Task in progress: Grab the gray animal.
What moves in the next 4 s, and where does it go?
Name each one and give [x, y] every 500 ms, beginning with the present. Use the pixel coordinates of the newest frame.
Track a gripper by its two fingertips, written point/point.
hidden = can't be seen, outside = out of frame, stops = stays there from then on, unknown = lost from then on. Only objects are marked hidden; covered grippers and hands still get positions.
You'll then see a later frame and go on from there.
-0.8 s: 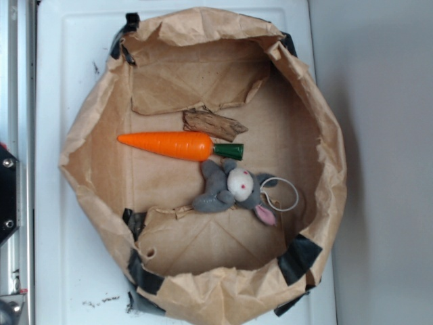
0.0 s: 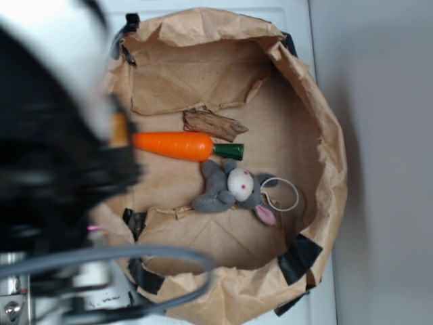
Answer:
gray plush bunny: [232, 190] [232, 190] [232, 190] hidden hidden hidden hidden hidden [239, 177]
black robot gripper: [85, 193]/[81, 261] [121, 193]/[116, 259] [157, 193]/[150, 257] [206, 189]/[201, 249] [235, 182]/[231, 239] [235, 172]/[230, 227] [235, 161]/[229, 215] [235, 161]/[227, 212] [234, 161]/[226, 208]

